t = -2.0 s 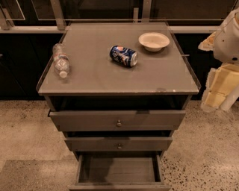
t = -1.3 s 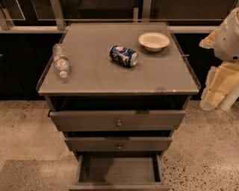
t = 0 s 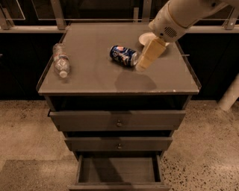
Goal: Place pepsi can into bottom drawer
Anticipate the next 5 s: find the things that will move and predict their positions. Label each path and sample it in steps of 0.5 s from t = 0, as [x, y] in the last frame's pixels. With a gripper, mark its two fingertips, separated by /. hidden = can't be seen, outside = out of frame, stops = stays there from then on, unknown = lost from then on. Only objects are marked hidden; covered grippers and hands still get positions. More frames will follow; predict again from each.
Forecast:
blue pepsi can: [124, 56] [124, 56] [124, 56] [124, 56] [124, 56] [123, 56] [123, 56] [123, 56] [122, 56] [125, 58] [136, 66]
robot gripper: [139, 69]/[149, 25] [139, 69]/[149, 26] [134, 68]/[143, 29] [127, 67]/[136, 33] [119, 66]/[128, 37] [119, 70]/[127, 44] [118, 70]/[125, 50] [118, 68]/[124, 52] [118, 68]/[123, 53] [122, 70]/[127, 55] [134, 77]/[140, 62]

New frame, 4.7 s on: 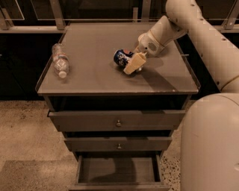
blue pepsi can: [128, 60] [140, 69] [144, 77] [144, 87] [148, 100] [154, 114] [160, 129] [168, 134] [166, 140] [163, 148] [159, 156]
robot gripper: [126, 72]/[131, 56] [139, 80]/[144, 64] [143, 88]/[148, 73] [142, 98]/[147, 83] [145, 110]/[150, 96] [148, 124]/[154, 112] [152, 138]/[158, 127] [159, 142]/[165, 132] [157, 146]/[162, 138] [154, 152]/[159, 146] [150, 157]/[156, 154]

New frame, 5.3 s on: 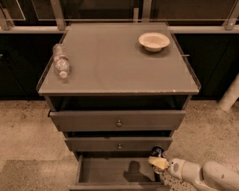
blue pepsi can: [159, 160] [157, 161] [154, 166] [150, 171] [146, 176] [146, 174] [144, 170] [142, 169] stops
robot gripper: [149, 160]/[154, 157] [149, 162]/[153, 159] [145, 166]/[150, 163] [141, 171]/[145, 169] [137, 177]/[141, 175] [137, 174]/[141, 172] [136, 171]/[140, 169] [134, 170]/[138, 168] stops

